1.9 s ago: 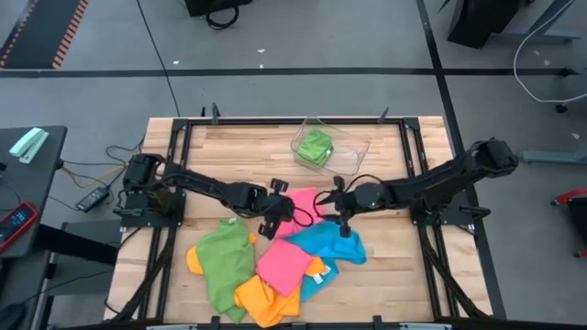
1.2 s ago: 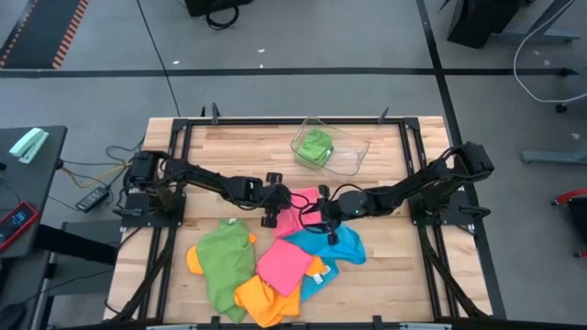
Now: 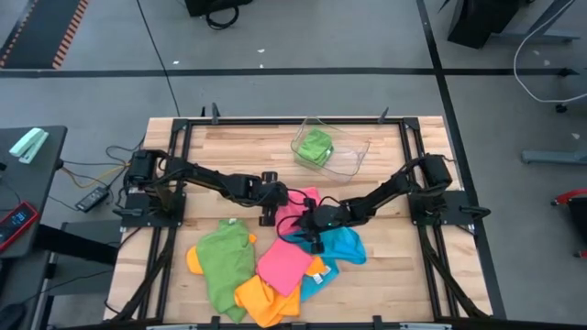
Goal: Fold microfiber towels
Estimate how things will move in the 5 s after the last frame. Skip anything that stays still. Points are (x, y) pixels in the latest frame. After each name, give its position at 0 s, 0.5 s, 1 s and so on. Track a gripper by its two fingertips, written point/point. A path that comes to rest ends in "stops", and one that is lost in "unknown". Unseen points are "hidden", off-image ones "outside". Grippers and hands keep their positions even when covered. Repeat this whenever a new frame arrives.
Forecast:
pink microfiber towel: (297, 212) (297, 212) (297, 213) (297, 214) (296, 214) (295, 214) (295, 214) (295, 214) (294, 215) (285, 223) (275, 231)
robot's left gripper: (280, 200)/(279, 202) (281, 204)/(281, 206) (281, 205)/(281, 206) (281, 212)/(281, 214) (277, 218)/(270, 227) (279, 216)/(272, 222) (279, 217)/(274, 222) (277, 223)/(275, 225) (275, 232)/(274, 232) (261, 234)/(260, 234) (250, 246)/(249, 247)
robot's right gripper: (294, 236)/(293, 226) (293, 235)/(292, 225) (296, 237)/(294, 226) (296, 238)/(295, 228) (296, 237)/(294, 227) (295, 237)/(294, 227) (295, 237)/(294, 227) (295, 237)/(293, 227) (303, 232)/(301, 221) (308, 227)/(306, 216) (307, 222)/(306, 211)

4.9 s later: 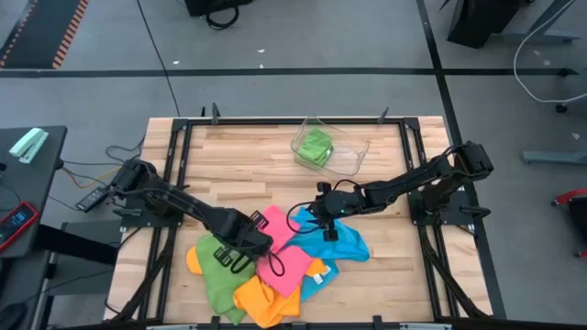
robot's left gripper: (248, 243)/(248, 244) (261, 243)/(261, 244) (261, 247)/(261, 248) (268, 245)/(268, 245) (275, 239)/(274, 240) (279, 223)/(278, 225) (279, 223)/(277, 226) (281, 220)/(278, 224) (282, 217)/(278, 223) (281, 229)/(278, 236) (286, 228)/(284, 235)
robot's right gripper: (307, 222)/(306, 211) (306, 223)/(304, 213) (298, 228)/(297, 217) (290, 238)/(292, 228) (288, 247)/(289, 240) (290, 242)/(291, 235) (290, 246)/(291, 239) (290, 247)/(291, 240) (290, 247)/(291, 239) (290, 245)/(290, 238) (292, 250)/(293, 242)

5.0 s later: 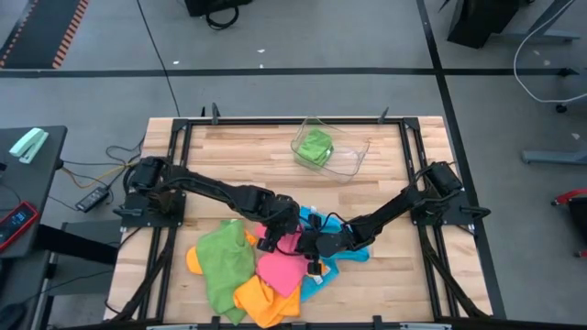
robot's left gripper: (286, 228)/(284, 235) (288, 229)/(286, 236) (288, 229)/(286, 236) (282, 219)/(281, 225) (281, 221)/(280, 226) (283, 223)/(282, 227) (284, 222)/(283, 227) (280, 230)/(276, 246) (278, 227)/(275, 242) (279, 218)/(277, 232) (281, 221)/(279, 229)
robot's right gripper: (292, 250)/(293, 242) (295, 259)/(294, 247) (299, 258)/(298, 246) (299, 242)/(298, 230) (296, 236)/(296, 224) (292, 234)/(294, 223) (298, 240)/(300, 229) stops

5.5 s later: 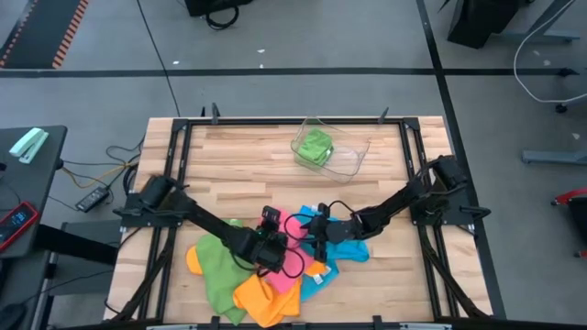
pink microfiber towel: (284, 229) (282, 227) (284, 214) (287, 213) (289, 214) (290, 218) (291, 221) (291, 222) (293, 222) (302, 214) (302, 187)
robot's left gripper: (279, 223)/(279, 224) (279, 220)/(278, 221) (285, 204)/(285, 205) (283, 203)/(283, 204) (281, 209)/(281, 211) (282, 221)/(282, 222) (285, 224)/(286, 226) (289, 227)/(290, 228) (290, 227)/(290, 230) (291, 209)/(290, 222) (285, 211)/(284, 221)
robot's right gripper: (299, 239)/(301, 228) (306, 230)/(308, 218) (315, 216)/(317, 203) (303, 231)/(305, 216) (294, 229)/(298, 207) (292, 229)/(297, 208) (293, 230)/(296, 210) (299, 232)/(299, 219) (301, 228)/(301, 226) (315, 212)/(315, 210) (316, 184)/(316, 183)

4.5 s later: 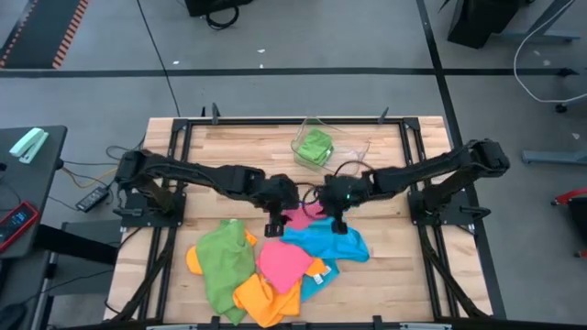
pink microfiber towel: (302, 214) (302, 187) (305, 162) (314, 142) (317, 143) (317, 145) (315, 151) (312, 163) (314, 159) (312, 137) (317, 138)
robot's left gripper: (291, 209)/(290, 222) (285, 211)/(284, 221) (285, 211)/(283, 221) (288, 198)/(287, 207) (291, 196)/(291, 205) stops
robot's right gripper: (315, 212)/(315, 210) (316, 184)/(316, 183) (316, 161)/(316, 160) (325, 137)/(325, 136) (325, 145)/(325, 144) (322, 145)/(322, 144) (323, 144)/(322, 144) (318, 166)/(318, 166) (322, 156)/(322, 156) (318, 137)/(318, 137) (321, 135)/(320, 134)

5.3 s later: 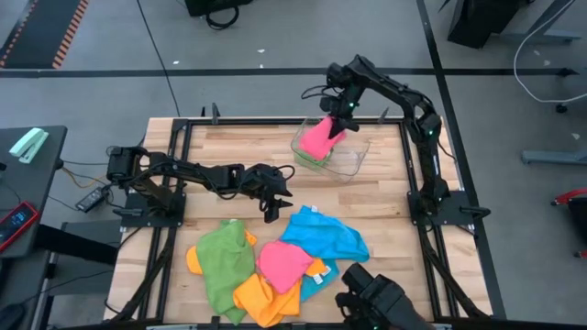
pink microfiber towel: (320, 138) (313, 159) (313, 153) (314, 149) stops
robot's left gripper: (292, 197)/(292, 205) (291, 195)/(292, 204) (291, 196)/(292, 204) (291, 196)/(292, 204) (291, 195)/(292, 204) (291, 196)/(292, 204) (291, 196)/(291, 204) (290, 196)/(291, 204) (289, 198)/(290, 207) (289, 198)/(290, 207) (280, 201)/(280, 210)
robot's right gripper: (329, 139)/(328, 138) (319, 160)/(319, 160) (320, 153)/(320, 153) (319, 147)/(319, 146) (317, 145)/(317, 144) (317, 146)/(317, 144) (314, 145)/(315, 136) (316, 134)/(319, 121) (302, 141)/(306, 129) (305, 149)/(309, 137) (298, 153)/(301, 140)

